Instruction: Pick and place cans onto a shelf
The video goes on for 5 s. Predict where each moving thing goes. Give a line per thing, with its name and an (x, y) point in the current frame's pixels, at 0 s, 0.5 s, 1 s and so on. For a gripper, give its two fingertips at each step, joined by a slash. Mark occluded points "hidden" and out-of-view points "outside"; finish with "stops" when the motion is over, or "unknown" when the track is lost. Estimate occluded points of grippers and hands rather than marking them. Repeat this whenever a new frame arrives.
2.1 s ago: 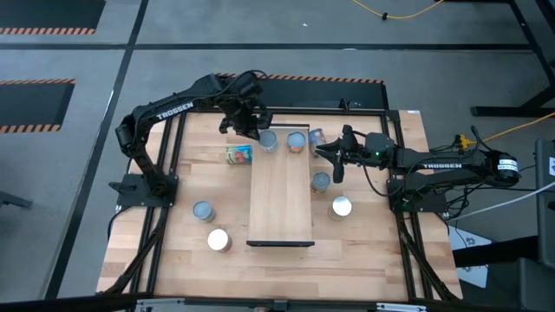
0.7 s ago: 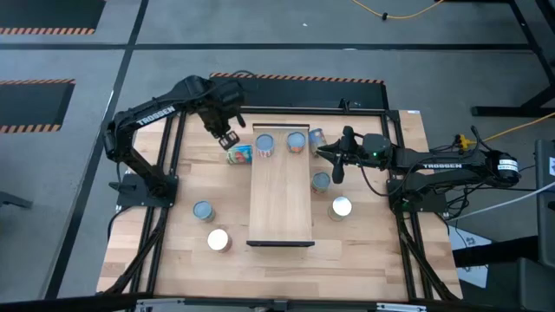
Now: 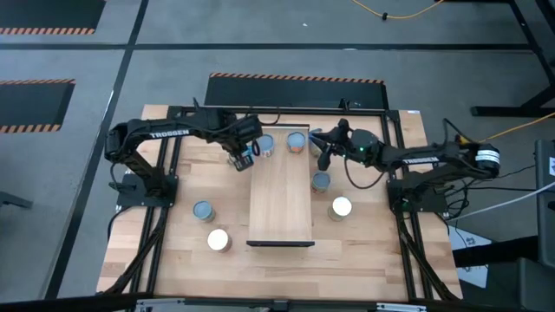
robot's left gripper: (242, 148)/(242, 148) (255, 144)/(255, 144) (261, 140)/(261, 140) (246, 132)/(246, 133) (212, 134)/(217, 139) (209, 147)/(214, 152) (221, 157)/(225, 160) (225, 157)/(229, 160) (227, 157)/(231, 160) (233, 158)/(236, 161) (235, 158)/(236, 158)

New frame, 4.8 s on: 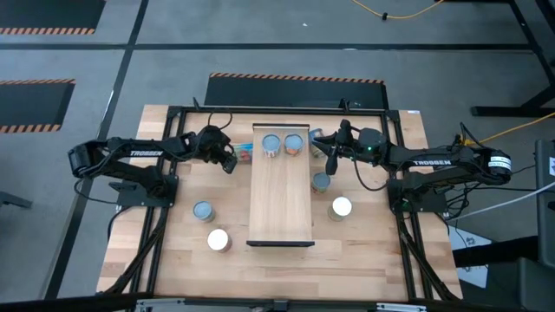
large can with teal label: (242, 153) (242, 152) (243, 151) (243, 151) (244, 152) (250, 152) (256, 151) stops
robot's left gripper: (234, 157)/(237, 159) (235, 156)/(235, 157) (235, 157)/(235, 157) (235, 156)/(238, 159) (236, 153)/(239, 156) (244, 155)/(247, 157) (248, 156)/(250, 158) (249, 157)/(249, 157) (249, 155)/(249, 155) (239, 140)/(239, 140) (239, 140)/(241, 142)

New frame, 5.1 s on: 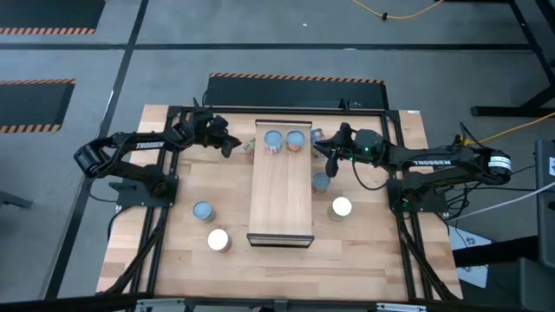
large can with teal label: (257, 150) (258, 150) (260, 150) (262, 150) (262, 150) (261, 150) (258, 151) (252, 151) (240, 145) (227, 140) (221, 138)
robot's left gripper: (239, 141)/(242, 143) (241, 139)/(244, 143) (247, 145)/(249, 149) (253, 146)/(254, 149) (254, 147)/(254, 148) (254, 148)/(254, 148) (252, 153)/(252, 153) (242, 156)/(242, 156) (227, 155)/(227, 155) (218, 157)/(218, 157) (205, 140)/(205, 140)

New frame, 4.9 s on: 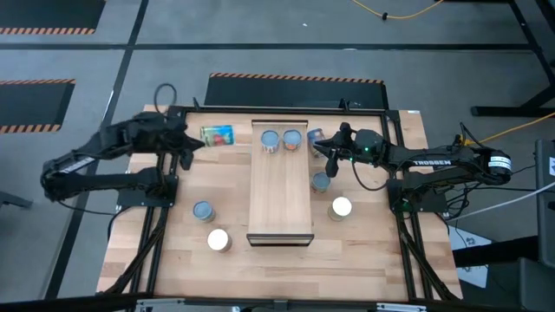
large can with teal label: (217, 136) (238, 145) (254, 163) (257, 170) (260, 175) (260, 177) (261, 177) (262, 179) (263, 181) stops
robot's left gripper: (205, 144)/(205, 144) (219, 142)/(219, 142) (239, 168)/(239, 168) (245, 183)/(245, 183) (247, 177)/(247, 177) (248, 180)/(248, 180) (248, 180)/(248, 180) (248, 179)/(249, 180) (248, 178)/(249, 181) (237, 187)/(241, 195) (246, 193)/(249, 202)
robot's right gripper: (313, 146)/(315, 143) (313, 146)/(315, 143) (313, 146)/(315, 143) (313, 146)/(315, 143) (313, 146)/(315, 143) (314, 147)/(315, 143) (314, 147)/(315, 143) (314, 147)/(315, 143) (314, 147)/(315, 144) (311, 150)/(311, 146) (298, 169)/(298, 164)

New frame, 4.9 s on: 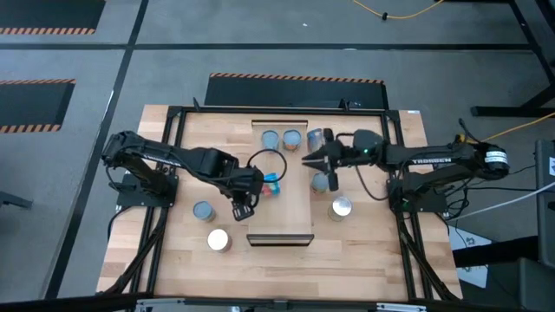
large can with teal label: (265, 184) (268, 183) (270, 183) (271, 182) (269, 178) (266, 173) (267, 171) (265, 171) (264, 168) stops
robot's left gripper: (245, 193)/(248, 201) (251, 190)/(253, 198) (256, 190)/(257, 195) (257, 193)/(257, 193) (253, 189)/(253, 189) (246, 182)/(246, 182) (246, 175)/(246, 175) (244, 173)/(244, 173) (244, 168)/(244, 168) stops
robot's right gripper: (302, 164)/(302, 159) (285, 183)/(285, 179) (282, 186)/(281, 182) (282, 186)/(281, 182) (288, 181)/(287, 177) (299, 178)/(299, 174) (304, 169)/(304, 164) (294, 166)/(293, 161) (278, 166)/(278, 162) (274, 171)/(274, 167) (274, 172)/(274, 167)

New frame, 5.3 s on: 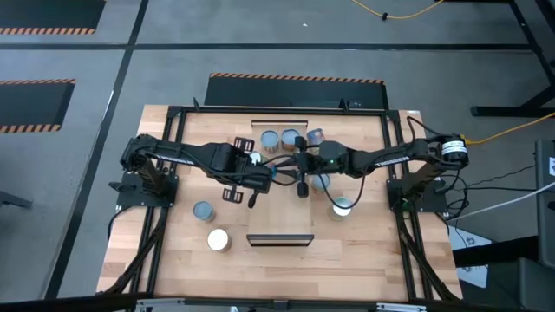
robot's left gripper: (246, 167)/(245, 171) (250, 165)/(249, 170) (254, 166)/(253, 171) (259, 167)/(258, 172) (267, 173)/(267, 178) (271, 162)/(270, 168) (239, 150)/(240, 156) (238, 161)/(239, 167) (239, 167)/(240, 172) stops
robot's right gripper: (275, 172)/(275, 167) (279, 171)/(278, 167) (280, 170)/(280, 166) (283, 169)/(283, 165) (285, 169)/(285, 165) (303, 155)/(304, 150) (311, 151)/(312, 147) (313, 155)/(313, 151) (323, 160)/(325, 157) (322, 169)/(324, 166) (322, 170)/(323, 167)

